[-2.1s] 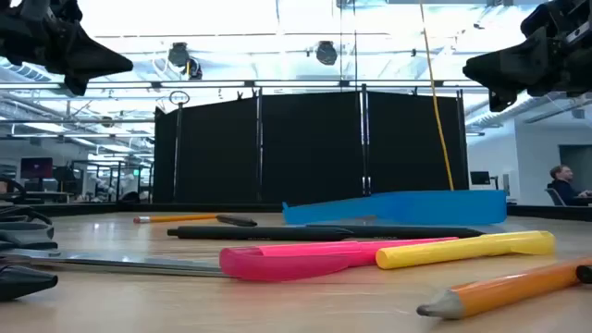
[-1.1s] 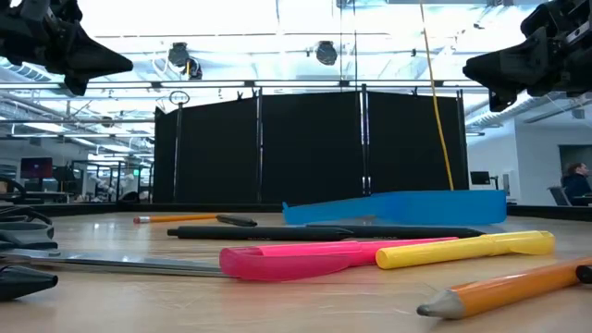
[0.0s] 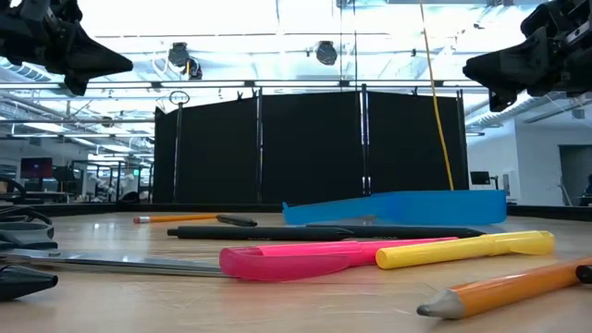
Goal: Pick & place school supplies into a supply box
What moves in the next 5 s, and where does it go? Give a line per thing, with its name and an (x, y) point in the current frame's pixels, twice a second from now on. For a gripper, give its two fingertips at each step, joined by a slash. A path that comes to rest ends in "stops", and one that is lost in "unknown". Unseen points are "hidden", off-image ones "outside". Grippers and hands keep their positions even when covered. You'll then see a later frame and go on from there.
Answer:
robot's left gripper: (132, 66)/(132, 64) (133, 66)/(132, 64) (133, 66)/(132, 64) (133, 63)/(133, 61) (135, 17)/(134, 14) (141, 9)/(139, 6) (162, 19)/(160, 17) (166, 28)/(165, 26) stops
robot's right gripper: (467, 74)/(462, 79) (470, 39)/(465, 46) (471, 35)/(465, 43) (461, 54)/(456, 61) (432, 43)/(427, 51) (419, 122)/(417, 129) (369, 147)/(367, 150) (383, 162)/(378, 171) (383, 226)/(372, 227) (389, 232)/(380, 233) (391, 248)/(383, 246)

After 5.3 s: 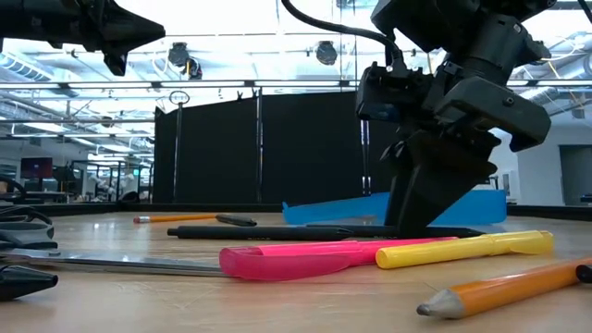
black pen: (396, 232) (396, 232) (389, 232) (386, 232) (382, 230) (373, 210) (373, 178) (394, 150) (417, 173) (431, 191) hidden
robot's left gripper: (166, 33)/(165, 30) (166, 33)/(165, 30) (166, 33)/(165, 30) (166, 33)/(165, 30) (166, 33)/(165, 31) (166, 33)/(165, 31) (166, 33)/(165, 31) (168, 36)/(167, 34) (177, 42)/(176, 40) stops
robot's right gripper: (395, 251)/(387, 248) (392, 251)/(388, 249) (390, 251)/(389, 251) (386, 249)/(385, 249) (378, 242)/(378, 242) (371, 220)/(371, 220) (369, 189)/(369, 189) (397, 156)/(398, 156) (418, 188)/(419, 188) (431, 202)/(433, 202) (428, 202)/(433, 201)

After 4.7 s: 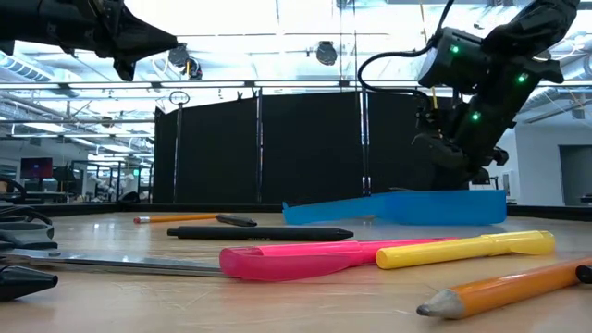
robot's left gripper: (177, 41)/(177, 39) (177, 41)/(177, 39) (177, 41)/(177, 39) (190, 54)/(189, 52) (213, 78)/(210, 73) (224, 104)/(216, 89) (262, 132)/(254, 121) (267, 179)/(254, 173) (260, 209)/(249, 209) (256, 221)/(245, 224) (251, 225)/(239, 228)
robot's right gripper: (429, 202)/(432, 201) (428, 202)/(434, 201) (403, 191)/(407, 192) (377, 166)/(380, 167) (374, 162)/(377, 163) (370, 157)/(373, 159) stops

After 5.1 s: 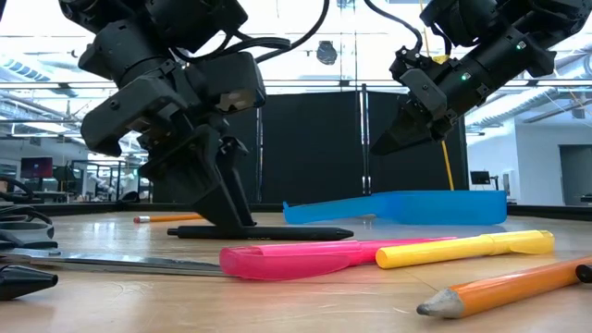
black pen: (261, 233) (261, 233) (265, 231) (268, 231) (269, 222) (294, 188) (321, 156) (350, 125) (365, 126) (375, 134) (396, 144)
robot's left gripper: (249, 226)/(237, 229) (255, 251)/(245, 256) (251, 254)/(249, 255) (259, 242)/(258, 243) (273, 221)/(272, 223) (299, 184)/(299, 185) (331, 149)/(331, 150) (357, 118)/(358, 119) (365, 97)/(366, 96) (377, 117)/(378, 115) (405, 138)/(406, 136)
robot's right gripper: (370, 157)/(373, 158) (370, 157)/(373, 158) (370, 157)/(373, 158) (370, 157)/(373, 158) (370, 157)/(373, 159) (374, 129)/(376, 132) (384, 91)/(385, 96) (391, 61)/(391, 67) (402, 32)/(402, 39) stops

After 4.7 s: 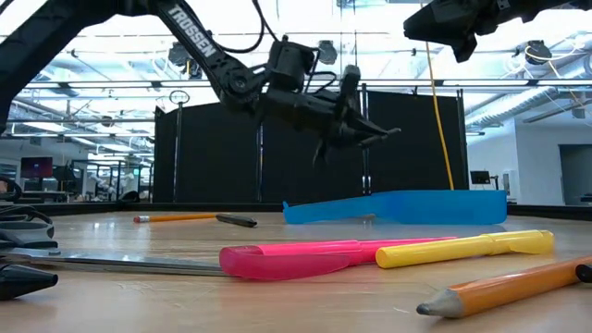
black pen: (379, 138) (407, 149) (407, 154) hidden hidden hidden hidden hidden hidden hidden hidden
robot's left gripper: (383, 133)/(384, 131) (409, 144)/(410, 142) (408, 150)/(410, 147) (406, 153)/(410, 146) (407, 153)/(414, 144) (409, 125)/(413, 115) (362, 141)/(367, 138) (351, 154)/(354, 153) (318, 190)/(320, 192) (294, 133)/(294, 131) (282, 129)/(284, 126)
robot's right gripper: (402, 32)/(402, 39) (402, 33)/(402, 40) (402, 33)/(402, 40) (402, 34)/(402, 40) (403, 41)/(403, 48) (405, 39)/(404, 46) (407, 44)/(406, 50) (420, 60)/(416, 67) (428, 98)/(422, 103) (439, 103)/(432, 111) (532, 80)/(524, 87)

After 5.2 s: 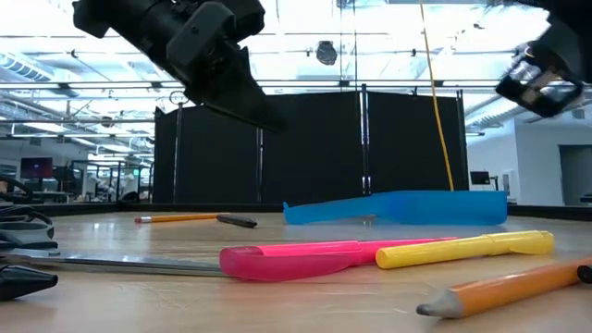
black pen: (588, 274) (588, 274) (588, 274) (588, 274) (589, 274) (590, 276) hidden hidden (573, 237) (519, 168) (459, 159)
orange pencil: (518, 288) (518, 288) (518, 288) (518, 288) (518, 288) (518, 288) (518, 288) (495, 275) (465, 258) stops
robot's right gripper: outside/(581, 106) outside outside outside outside outside outside outside outside (500, 178)/(498, 179) (434, 172)/(434, 172)

